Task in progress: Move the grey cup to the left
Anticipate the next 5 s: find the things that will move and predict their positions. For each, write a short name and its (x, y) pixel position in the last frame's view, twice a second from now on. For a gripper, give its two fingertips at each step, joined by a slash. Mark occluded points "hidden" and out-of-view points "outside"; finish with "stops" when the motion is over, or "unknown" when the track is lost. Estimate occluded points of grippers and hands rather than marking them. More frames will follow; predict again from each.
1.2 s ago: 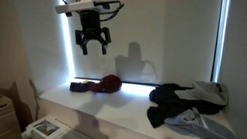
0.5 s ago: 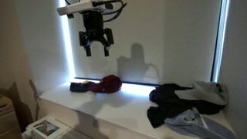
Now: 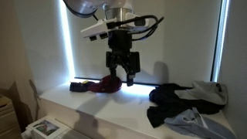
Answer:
black robot gripper: (114, 83)/(130, 85) (135, 99)/(149, 106) (155, 115)/(168, 126) (174, 122)/(185, 134) (192, 122)/(202, 134) (198, 122)/(206, 133) (196, 122)/(203, 131) (194, 121)/(199, 130) (192, 131)/(196, 137) (190, 136)/(194, 137) (193, 136)/(198, 137)

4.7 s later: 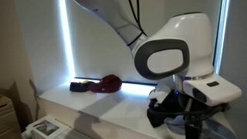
grey baseball cap: (198, 125) (198, 126) (200, 128) (199, 128) (195, 115) (169, 66) (138, 48) (111, 46) (99, 46) (105, 66) (115, 88)
black robot gripper: (191, 137)/(195, 137) (195, 136)/(200, 137) (199, 137)/(202, 137) (201, 136)/(203, 137) (200, 110)/(202, 113) (175, 57)/(176, 59) (141, 38)/(143, 40) (115, 32)/(116, 34) (101, 32)/(102, 33) (100, 32)/(98, 35) (101, 33)/(96, 37)

